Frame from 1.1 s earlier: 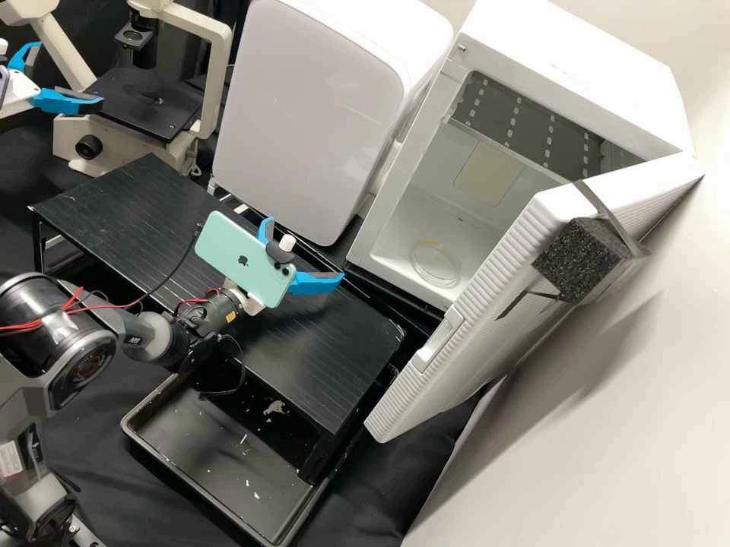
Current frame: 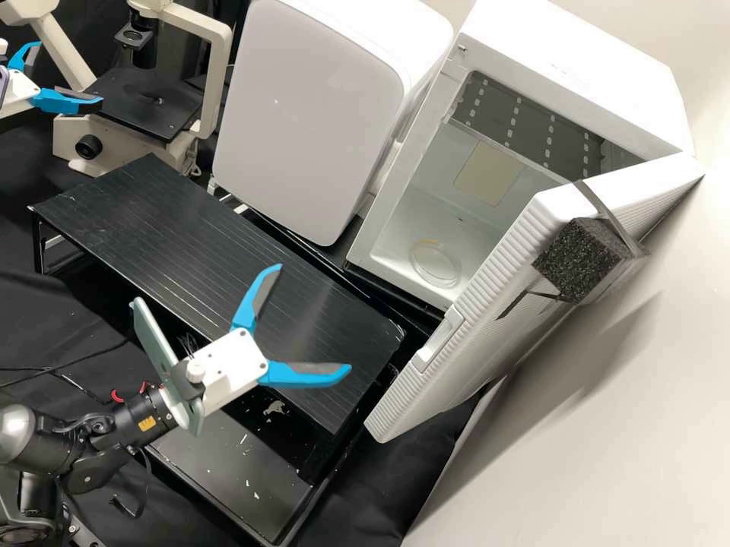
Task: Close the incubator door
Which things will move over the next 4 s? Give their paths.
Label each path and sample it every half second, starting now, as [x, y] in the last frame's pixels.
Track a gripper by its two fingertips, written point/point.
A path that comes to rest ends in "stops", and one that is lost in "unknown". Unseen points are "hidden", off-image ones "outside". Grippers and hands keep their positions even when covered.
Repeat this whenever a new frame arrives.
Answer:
white incubator door: [529, 295] [529, 295] [529, 295] [521, 278] [513, 261] [510, 254] [510, 254] [508, 249] [501, 230]
robot's right gripper: [336, 398]/[278, 290] [380, 508]/[354, 375] [406, 470]/[369, 356] [399, 454]/[358, 339] [361, 354]/[289, 256] [355, 415]/[301, 295] [387, 414]/[333, 311] [392, 397]/[335, 298] [374, 329]/[305, 243]

